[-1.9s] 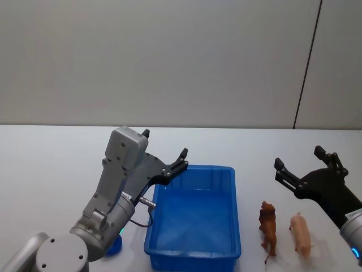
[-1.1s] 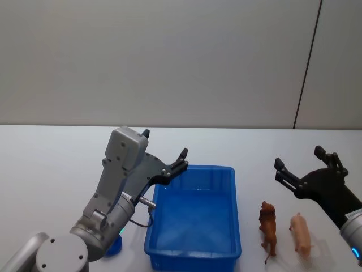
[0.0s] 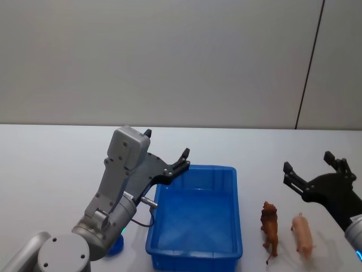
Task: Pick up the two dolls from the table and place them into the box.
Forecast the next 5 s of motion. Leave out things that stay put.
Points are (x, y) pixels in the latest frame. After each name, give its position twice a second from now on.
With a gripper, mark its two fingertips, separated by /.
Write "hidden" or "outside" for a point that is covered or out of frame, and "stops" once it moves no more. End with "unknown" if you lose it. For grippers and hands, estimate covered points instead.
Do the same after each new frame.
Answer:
pink toy pig: (301, 235) (301, 235) (301, 235) (301, 235) (301, 235) (301, 235) (303, 226) (302, 200) (277, 183) (236, 183) (208, 224)
robot's right gripper: (284, 169)/(321, 158) (289, 190)/(327, 181) (288, 213)/(325, 205) (285, 232)/(321, 226) (284, 241)/(317, 236) (290, 243)/(308, 241) (295, 237)/(308, 235) (292, 211)/(306, 209) (269, 197)/(282, 193) (231, 198)/(243, 192) (194, 215)/(212, 202)

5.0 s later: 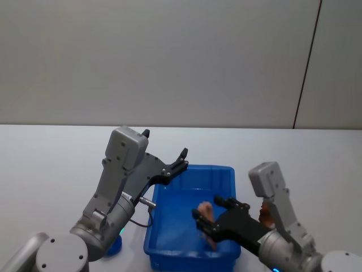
pink toy pig: (208, 224) (220, 228) (220, 228) (220, 228) (220, 228) (220, 228) (220, 228) (220, 228) (220, 228) (220, 228) (208, 229)
brown toy lion: (268, 228) (268, 228) (268, 228) (268, 228) (268, 228) (268, 228) (268, 227) (264, 218) (255, 194) (230, 178) (193, 203)
robot's right gripper: (194, 215)/(212, 202) (192, 214)/(222, 194) (215, 205)/(248, 189) (243, 208)/(278, 196) (249, 223)/(285, 213) (246, 233)/(281, 225) (251, 233)/(274, 228) (256, 224)/(268, 222) (250, 199)/(262, 196) (223, 184)/(234, 181) (204, 185)/(226, 178)

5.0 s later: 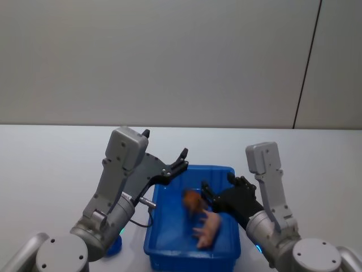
brown toy lion: (193, 203) (176, 209) stops
robot's left gripper: (146, 131)/(182, 149) (146, 131)/(182, 149) (146, 131)/(182, 149) (146, 131)/(182, 149) (145, 131)/(181, 149) (134, 136)/(170, 151) (116, 152)/(150, 163) (104, 174)/(137, 183) (98, 192)/(132, 199) (97, 204)/(130, 210) (100, 214)/(133, 219)
robot's right gripper: (204, 185)/(226, 178) (209, 175)/(243, 165) (238, 165)/(275, 158) (262, 167)/(301, 162) (270, 167)/(309, 163) (272, 168)/(311, 164) stops

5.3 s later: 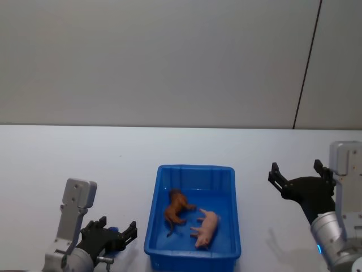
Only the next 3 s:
small round blue toy: (110, 242) (111, 241) (112, 229) (122, 199) (144, 175) (165, 181) (168, 246)
robot's left gripper: (103, 219)/(131, 224) (108, 228)/(120, 230) (107, 219)/(114, 221) (118, 188)/(123, 189) (144, 161)/(149, 164) (170, 149)/(181, 156) (190, 141)/(213, 160)

